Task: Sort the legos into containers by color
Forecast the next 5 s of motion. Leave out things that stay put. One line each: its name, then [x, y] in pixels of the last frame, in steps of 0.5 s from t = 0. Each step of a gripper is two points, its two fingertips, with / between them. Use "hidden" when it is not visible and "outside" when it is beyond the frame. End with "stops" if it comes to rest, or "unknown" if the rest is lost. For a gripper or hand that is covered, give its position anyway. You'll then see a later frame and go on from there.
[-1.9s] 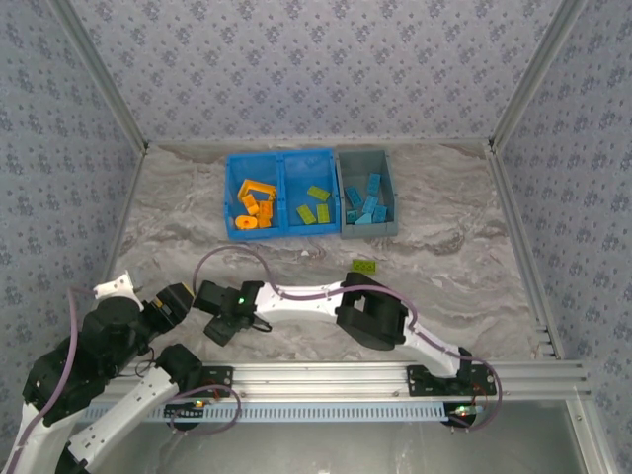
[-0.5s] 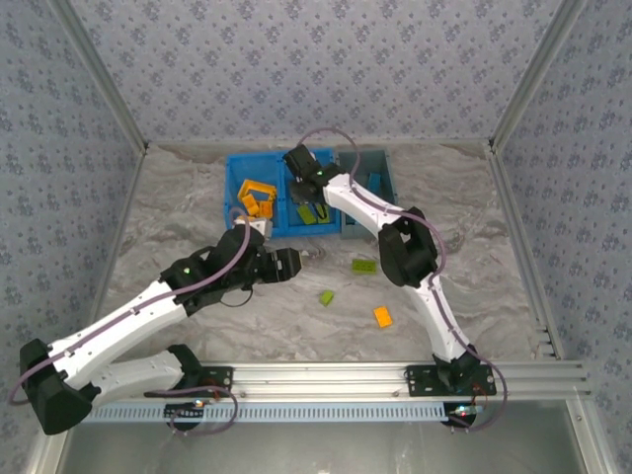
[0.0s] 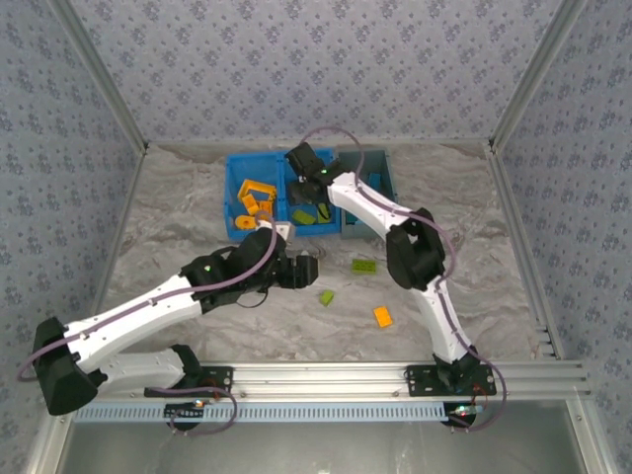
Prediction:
orange rectangular lego brick: [382, 316] [382, 316] [382, 316] [382, 316] hidden hidden hidden [268, 212] stops
robot's left gripper: [289, 265]/[314, 266] [338, 278]/[365, 281] [364, 320]/[393, 315] [373, 324]/[389, 319] [345, 290]/[356, 287] [257, 220]/[266, 216] [254, 221]/[263, 219] [261, 218]/[278, 213] [236, 208]/[253, 202] [273, 248]/[297, 255] [273, 278]/[296, 285]
robot's right gripper: [296, 195]/[316, 192] [370, 189]/[398, 187] [420, 251]/[447, 251] [422, 259]/[448, 260] [412, 260]/[437, 260] [324, 272]/[347, 261] [314, 269]/[339, 258] [316, 270]/[340, 258] [330, 260]/[354, 253] [355, 279]/[386, 275] [359, 279]/[386, 269]

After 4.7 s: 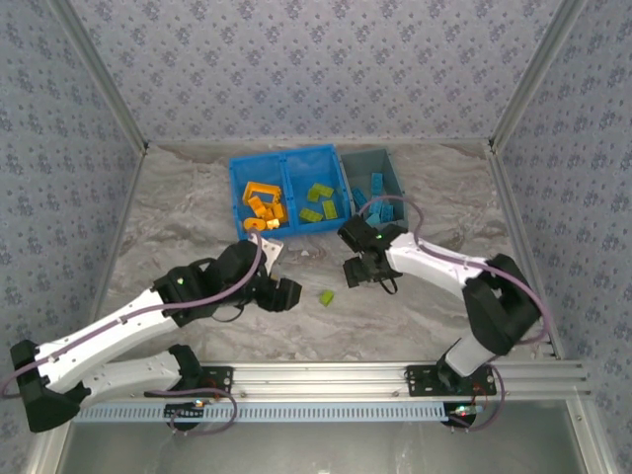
robot's left gripper: [274, 280]/[297, 288] [274, 277]/[297, 284] [280, 284]/[303, 290] [282, 281]/[306, 286] [277, 269]/[304, 272] [286, 279]/[312, 283] [315, 296]/[339, 309] [320, 298]/[338, 310] [324, 290]/[342, 300] [330, 294]/[338, 299] [323, 200]/[332, 202]
robot's right gripper: [356, 278]/[385, 271] [359, 272]/[383, 263] [359, 269]/[369, 266] [347, 251]/[357, 248] [321, 216]/[333, 214] [314, 212]/[331, 209] [359, 215]/[382, 214] [388, 285]/[409, 284] [384, 285]/[405, 284] [384, 285]/[406, 284] [351, 248]/[374, 246]

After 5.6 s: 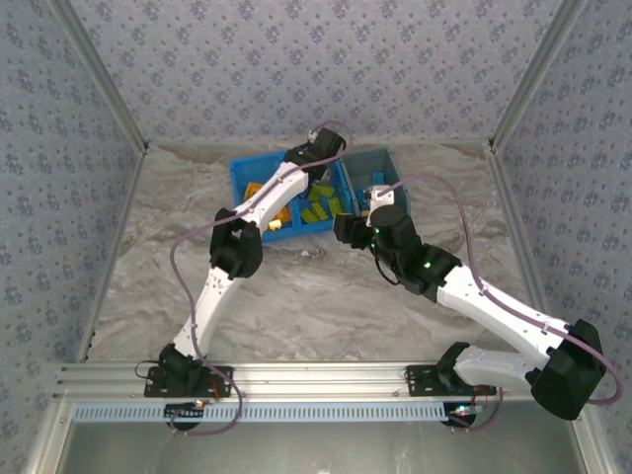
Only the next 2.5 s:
robot's left gripper: [305, 171]/[315, 173] [302, 164]/[320, 166] [233, 162]/[275, 156] [151, 272]/[191, 260] [158, 263]/[193, 253] [169, 243]/[203, 235]
robot's right gripper: [339, 216]/[363, 215] [342, 217]/[366, 216] [391, 209]/[429, 216] [432, 243]/[470, 251] [430, 241]/[465, 248] [428, 227]/[461, 232]

